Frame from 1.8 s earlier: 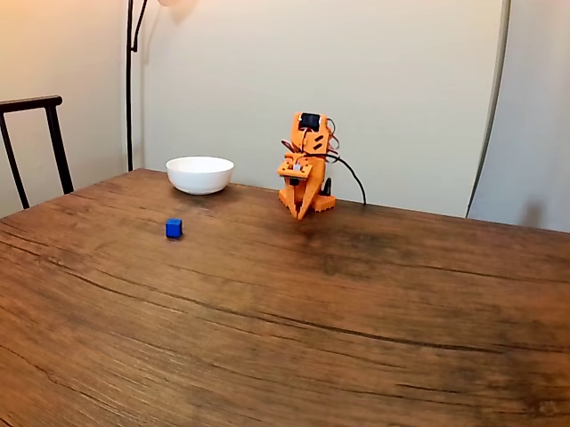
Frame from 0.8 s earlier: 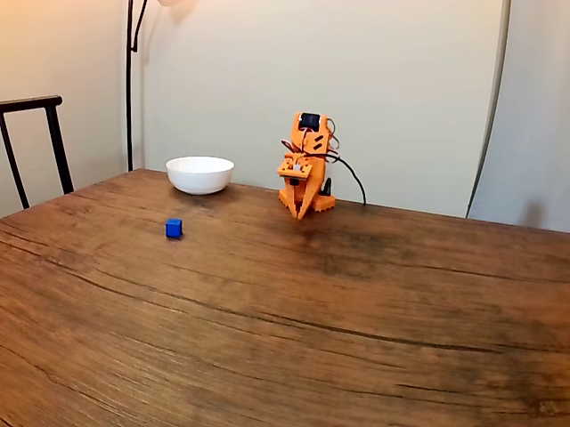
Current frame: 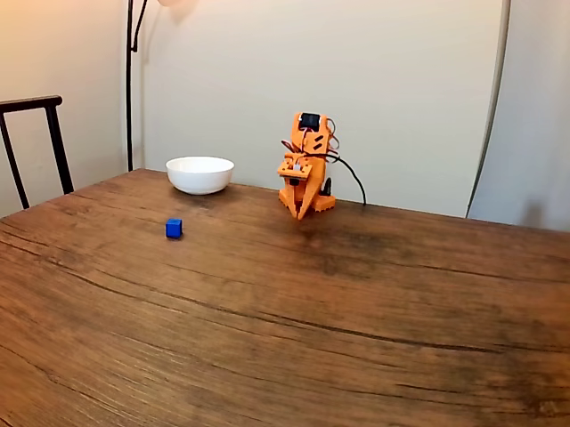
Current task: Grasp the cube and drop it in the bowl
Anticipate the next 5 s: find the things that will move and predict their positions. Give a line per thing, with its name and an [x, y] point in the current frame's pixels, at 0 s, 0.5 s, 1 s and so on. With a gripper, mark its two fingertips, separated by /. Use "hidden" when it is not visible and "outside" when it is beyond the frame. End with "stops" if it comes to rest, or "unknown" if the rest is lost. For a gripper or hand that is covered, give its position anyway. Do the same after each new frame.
gripper: [297, 213]/[297, 213] [293, 212]/[293, 212] [288, 208]/[288, 208] [270, 164]/[270, 164] [254, 142]/[254, 142] [227, 143]/[227, 143] [208, 141]/[208, 141] [180, 151]/[180, 151] [179, 161]/[179, 161] [162, 176]/[162, 176] [154, 203]/[142, 197]

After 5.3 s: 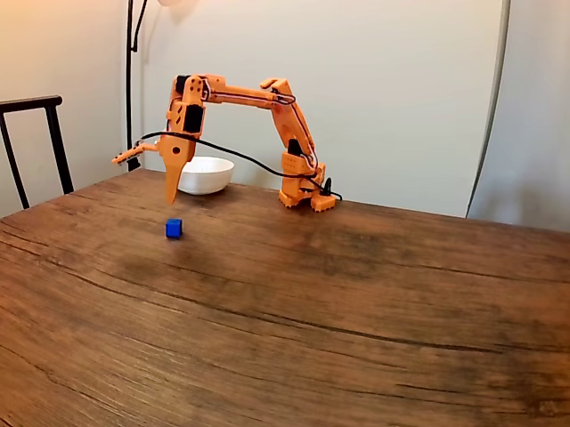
small blue cube: [174, 229] [174, 229] [174, 229] [174, 230] [176, 231] [176, 223] [172, 196] [162, 158] [177, 128] [206, 124] [216, 139]
gripper: [154, 202]/[131, 190] [156, 231]/[128, 218] [154, 242]/[127, 230] [155, 243]/[141, 237] [159, 246]/[149, 242] [163, 243]/[153, 239] [148, 207]/[140, 203] [131, 158]/[125, 154] [156, 122]/[154, 120] [186, 118]/[189, 118] [194, 137]/[201, 138]

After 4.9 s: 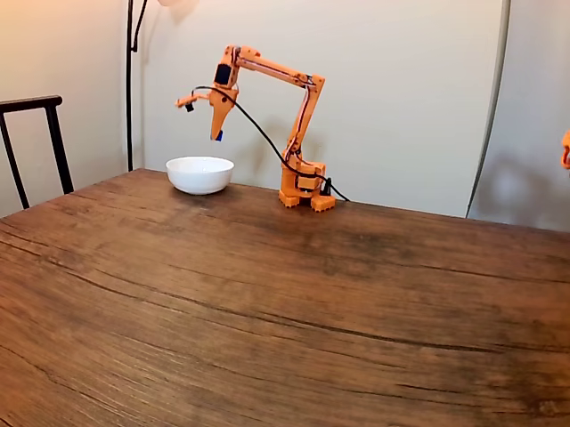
small blue cube: [216, 134] [213, 157] [201, 175] hidden hidden hidden hidden hidden hidden hidden hidden
gripper: [195, 132]/[201, 133] [191, 152]/[197, 153] [188, 154]/[200, 156] [184, 157]/[201, 159] [175, 130]/[181, 132] [200, 116]/[193, 116] [261, 103]/[260, 103] [304, 122]/[303, 122] [310, 124]/[309, 124] [302, 160]/[301, 160] [299, 195]/[298, 195]

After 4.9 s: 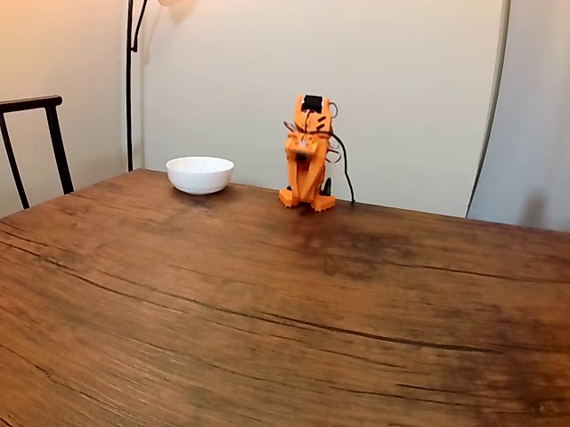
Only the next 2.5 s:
gripper: [300, 189]/[299, 189] [290, 195]/[289, 195] stops

